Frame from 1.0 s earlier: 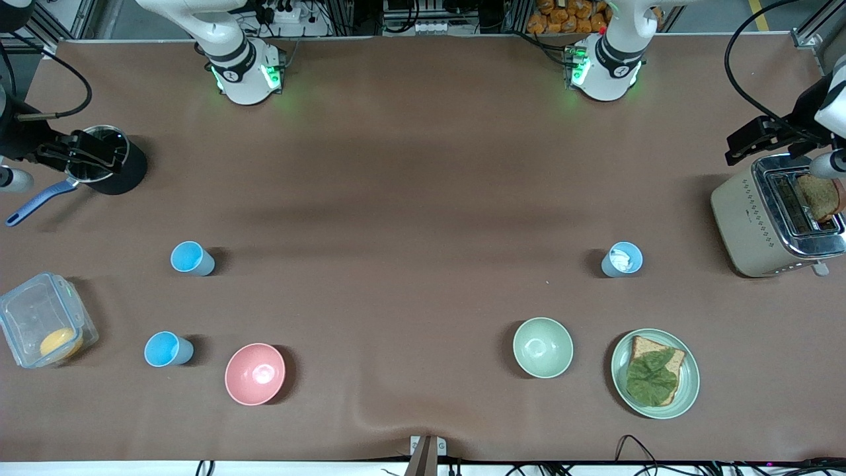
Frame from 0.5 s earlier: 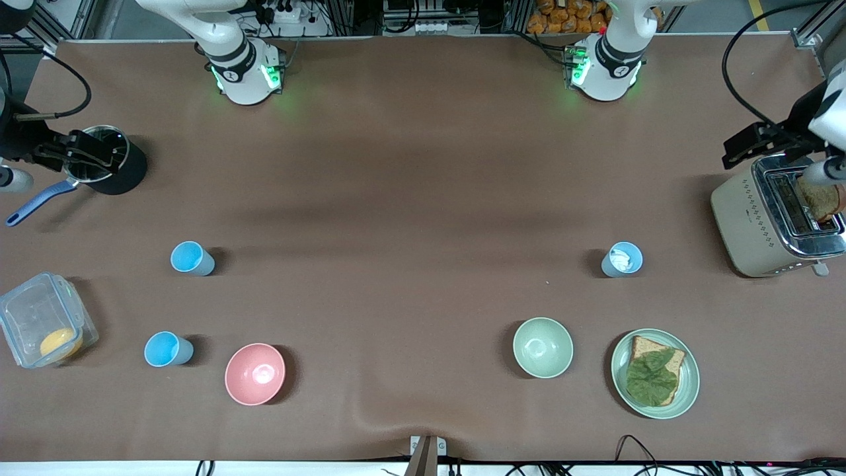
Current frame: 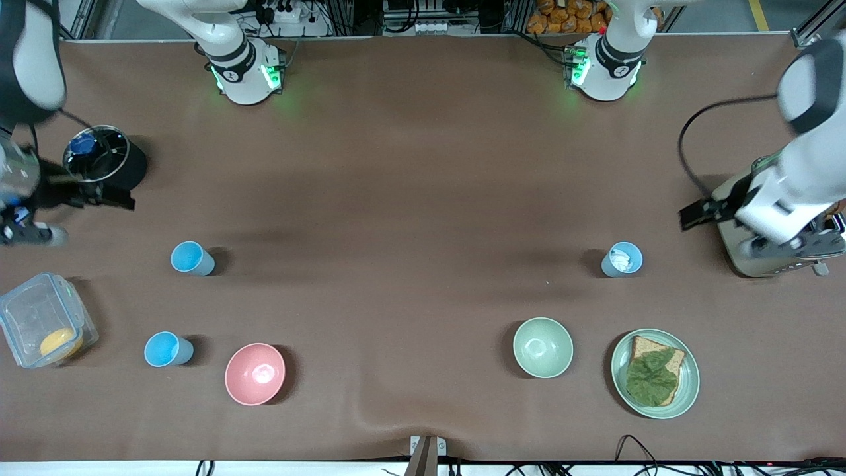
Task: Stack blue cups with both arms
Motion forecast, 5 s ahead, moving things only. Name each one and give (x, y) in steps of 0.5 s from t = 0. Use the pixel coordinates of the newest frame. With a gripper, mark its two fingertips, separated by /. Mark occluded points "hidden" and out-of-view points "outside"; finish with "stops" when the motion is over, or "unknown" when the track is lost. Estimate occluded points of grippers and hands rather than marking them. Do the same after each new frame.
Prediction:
blue cup: (193, 259) (193, 259) (193, 259) (193, 259) (193, 259) (193, 259) (209, 258) (251, 253) (297, 241) (341, 232) (382, 224)
pale blue cup with white contents: (621, 259) (621, 259) (621, 259) (620, 259) (573, 261) (499, 255) (436, 240) (415, 231) stops
robot's left gripper: (683, 228)/(732, 224) (643, 252)/(682, 249) (629, 258)/(664, 255) (625, 260)/(640, 259) (592, 265)/(593, 265) (507, 256)/(508, 256) (441, 237)/(443, 237) (426, 229)/(427, 229) (424, 247)/(451, 241) (531, 243)/(575, 231) (668, 221)/(717, 209)
robot's right gripper: (87, 204)/(133, 206) (128, 249)/(167, 252) (147, 258)/(183, 259) (159, 257)/(191, 258) (174, 257)/(186, 258) (175, 261)/(177, 261) (189, 261)/(191, 260) (237, 255)/(238, 255) (283, 241)/(284, 241) (333, 223)/(335, 223) (378, 219)/(379, 219)

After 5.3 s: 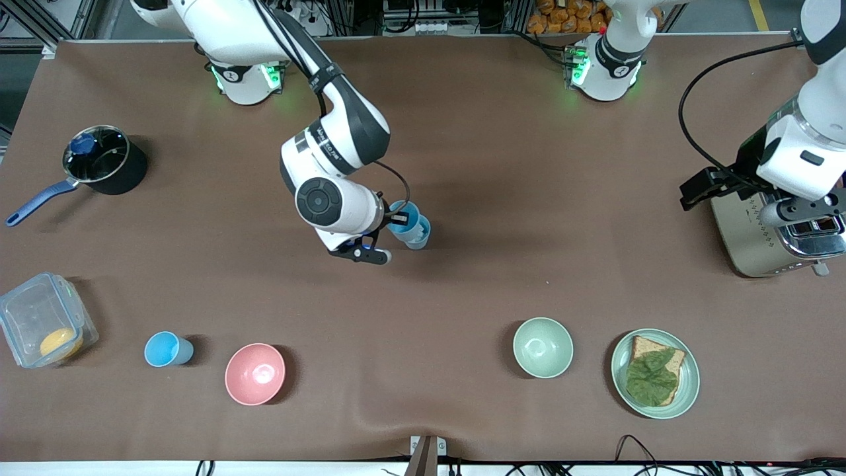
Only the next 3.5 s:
robot's left gripper: (686, 206)/(737, 196) (696, 201)/(748, 190) (709, 192)/(762, 180) (729, 171)/(785, 163) stops
robot's right gripper: (391, 217)/(392, 217) (398, 217)/(399, 217) (386, 222)/(403, 225) (282, 234)/(321, 236) (136, 224)/(180, 221) (61, 189)/(107, 188) (61, 175)/(108, 175) (60, 171)/(110, 170)

